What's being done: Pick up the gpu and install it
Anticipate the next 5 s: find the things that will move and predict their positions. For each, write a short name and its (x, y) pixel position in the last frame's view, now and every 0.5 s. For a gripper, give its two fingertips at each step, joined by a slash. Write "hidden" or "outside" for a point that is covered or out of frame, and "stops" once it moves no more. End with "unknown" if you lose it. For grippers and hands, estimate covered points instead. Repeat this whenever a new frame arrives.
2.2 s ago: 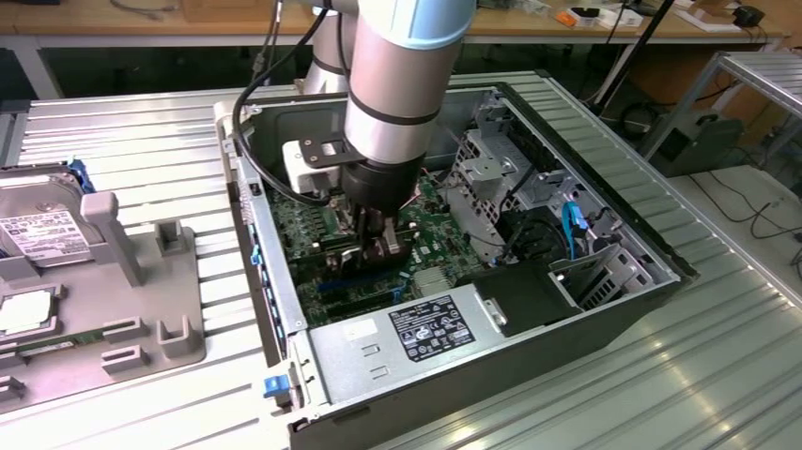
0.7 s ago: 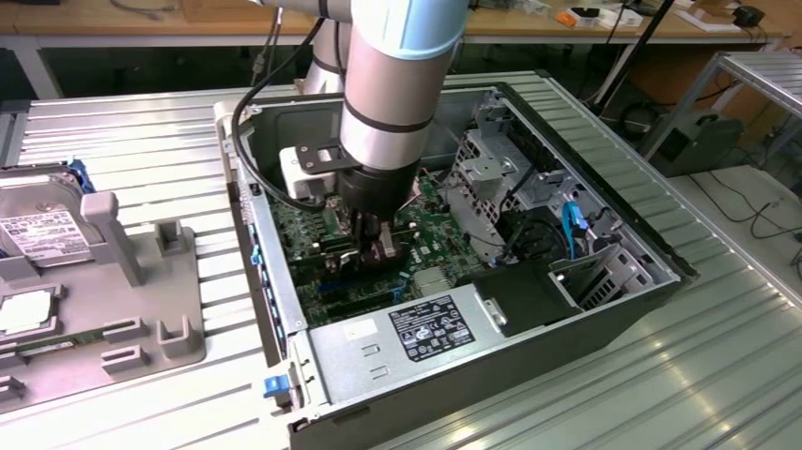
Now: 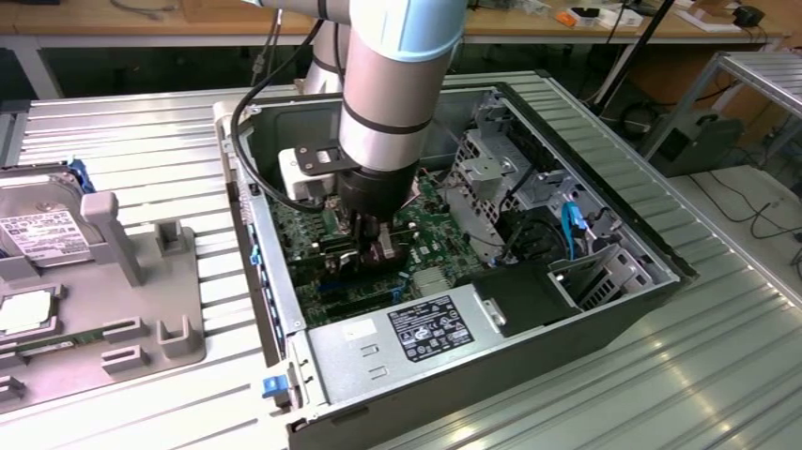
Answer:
gripper: (354, 256)/(359, 267) (354, 256)/(358, 267) (354, 255)/(358, 267) (353, 250)/(361, 270) (355, 233)/(363, 254) (358, 242)/(359, 244) (359, 243)/(359, 243) (359, 243)/(359, 243) (359, 243)/(359, 243) (352, 244)/(352, 245) (351, 249)/(351, 249)

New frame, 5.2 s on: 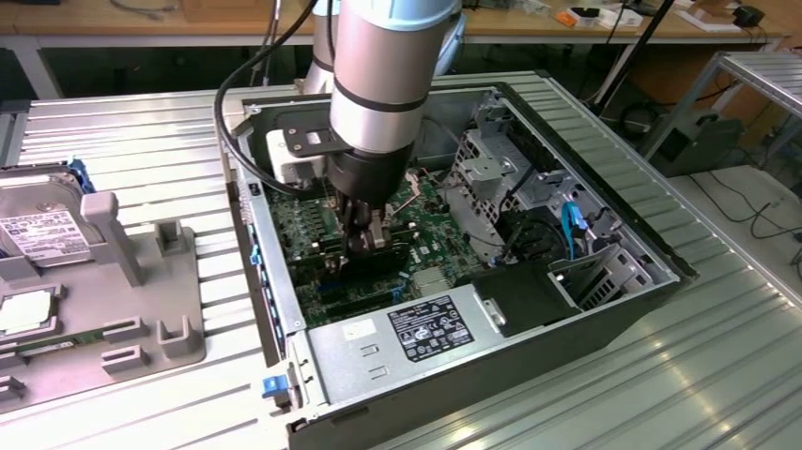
gripper: (351, 250)/(351, 250) (350, 253)/(350, 254) (351, 248)/(351, 248) (348, 241)/(348, 241) (340, 240)/(340, 240) (334, 236)/(334, 236) (321, 236)/(321, 237) (309, 238)/(309, 238) (301, 239)/(301, 240) (293, 241)/(293, 241) (289, 242)/(290, 242)

